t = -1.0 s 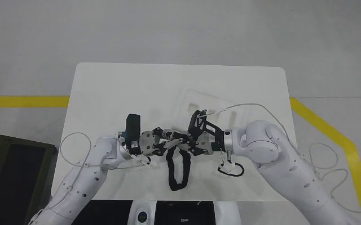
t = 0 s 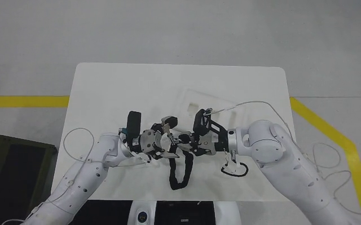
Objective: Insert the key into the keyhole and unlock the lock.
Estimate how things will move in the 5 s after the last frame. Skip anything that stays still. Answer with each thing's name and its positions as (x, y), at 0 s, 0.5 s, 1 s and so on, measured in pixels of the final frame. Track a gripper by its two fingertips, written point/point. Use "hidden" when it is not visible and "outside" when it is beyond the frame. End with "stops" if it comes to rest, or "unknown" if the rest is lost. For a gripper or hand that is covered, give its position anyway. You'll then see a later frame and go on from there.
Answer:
black fabric-covered chain lock: (180, 161) (182, 158) (183, 157) (183, 157) (180, 157) (180, 161) (180, 160) (180, 160) (178, 159) (174, 154) (170, 150)
silver key: (166, 129) (170, 123) (171, 124) (173, 125) (178, 127) (184, 142) (187, 141) (188, 143) (188, 143) (188, 141) (188, 138)
robot's left gripper: (176, 118)/(178, 159) (164, 116)/(168, 157) (176, 123)/(178, 163) (184, 137)/(184, 142) (182, 138)/(182, 140) (181, 142)/(181, 143) (181, 139)/(181, 140) (183, 140)/(183, 141) (181, 134)/(181, 136) (178, 130)/(178, 132) (175, 126)/(175, 127)
robot's right gripper: (177, 145)/(178, 143) (179, 141)/(179, 139) (180, 142)/(181, 140) (182, 142)/(182, 140) (183, 144)/(185, 135) (190, 146)/(195, 128) (190, 161)/(199, 127) (184, 152)/(189, 138) (185, 144)/(185, 143) (183, 142)/(183, 141) (183, 140)/(183, 140)

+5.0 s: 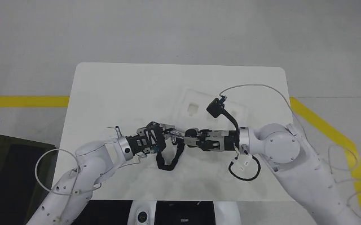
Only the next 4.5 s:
black fabric-covered chain lock: (170, 150) (172, 147) (168, 144) (161, 143) (158, 142) stops
silver key: (188, 138) (184, 136) (174, 129) (157, 122) (153, 118) (157, 115) stops
robot's left gripper: (175, 126)/(175, 127) (173, 125)/(174, 126) (166, 121)/(167, 122) (140, 118)/(141, 119) (140, 119)/(141, 120) (135, 105)/(153, 131) (103, 85)/(130, 113) (87, 76)/(116, 103) (91, 77)/(119, 104) (91, 77)/(119, 104)
robot's right gripper: (183, 140)/(183, 140) (180, 137)/(180, 137) (183, 143)/(188, 129) (206, 145)/(213, 121) (218, 141)/(226, 119) (223, 136)/(231, 113) (247, 116)/(266, 96) (269, 98)/(293, 81) stops

